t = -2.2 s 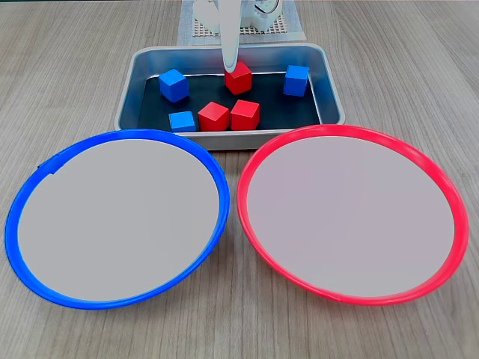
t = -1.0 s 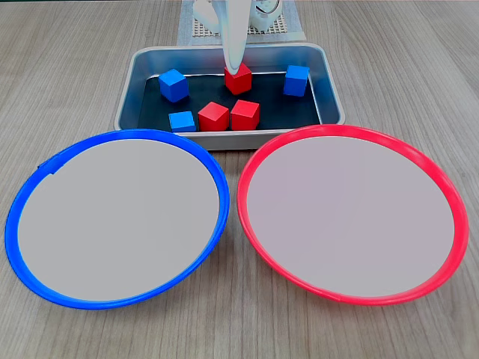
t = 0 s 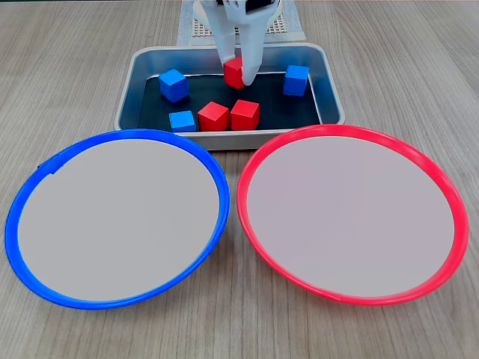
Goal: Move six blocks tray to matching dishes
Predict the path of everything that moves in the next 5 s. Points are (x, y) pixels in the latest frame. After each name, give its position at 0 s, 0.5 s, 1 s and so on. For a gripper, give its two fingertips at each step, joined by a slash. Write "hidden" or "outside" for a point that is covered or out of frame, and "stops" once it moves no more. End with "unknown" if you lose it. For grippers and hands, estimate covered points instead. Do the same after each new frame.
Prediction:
red block: (237, 73) (292, 148) (347, 224) (358, 239) stops
blue block: (174, 85) (174, 85) (174, 85) (176, 84) (179, 82) (141, 158) (144, 251) (144, 251) (144, 251) (140, 252) (131, 256)
blue block: (183, 125) (183, 125) (183, 125) (183, 125) (183, 125) (183, 125) (183, 125) (183, 125) (178, 107) (165, 119) (148, 220)
white robot gripper: (228, 65)/(248, 85) (229, 57)/(243, 70) (230, 49)/(239, 55) (203, 57)/(218, 67) (169, 70)/(192, 86) (135, 127)/(151, 145) (137, 126)/(147, 140) (168, 96)/(185, 112) (168, 98)/(188, 117) (151, 99)/(168, 120) (140, 164)/(153, 194)

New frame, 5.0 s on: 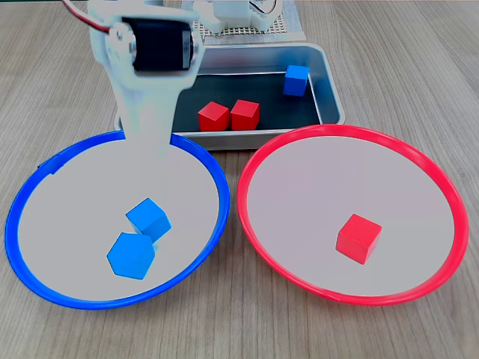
red block: (213, 118) (212, 116) (210, 114) (217, 106) (239, 89) (299, 128) (369, 208) (369, 216) stops
red block: (245, 116) (245, 116) (245, 116) (245, 116) (245, 116) (245, 116) (245, 116) (245, 116) (270, 99) (313, 130) (322, 217)
white robot gripper: (140, 164)/(153, 194) (159, 144)/(177, 167) (177, 124)/(201, 140) (197, 104)/(226, 118) (219, 86)/(252, 102) (264, 107)/(307, 125) (278, 125)/(324, 139) (226, 94)/(262, 103) (251, 97)/(288, 107) (295, 106)/(338, 120) (289, 120)/(326, 135)

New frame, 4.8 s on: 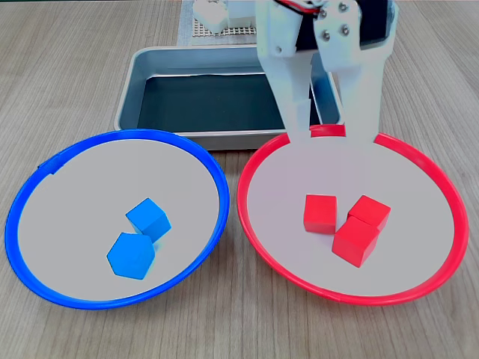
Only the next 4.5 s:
red block: (320, 214) (325, 221) stops
blue block: hidden (296, 81) (296, 81) (296, 81) (296, 79) (153, 138) (142, 203) stops
white robot gripper: (302, 159)/(356, 179) (270, 61)/(281, 68) (276, 54)/(277, 59) (284, 70)/(283, 85) (293, 70)/(290, 85) (148, 123)/(142, 138) (169, 107)/(165, 121) (234, 43)/(234, 47) (231, 67)/(231, 71) (231, 67)/(231, 71)

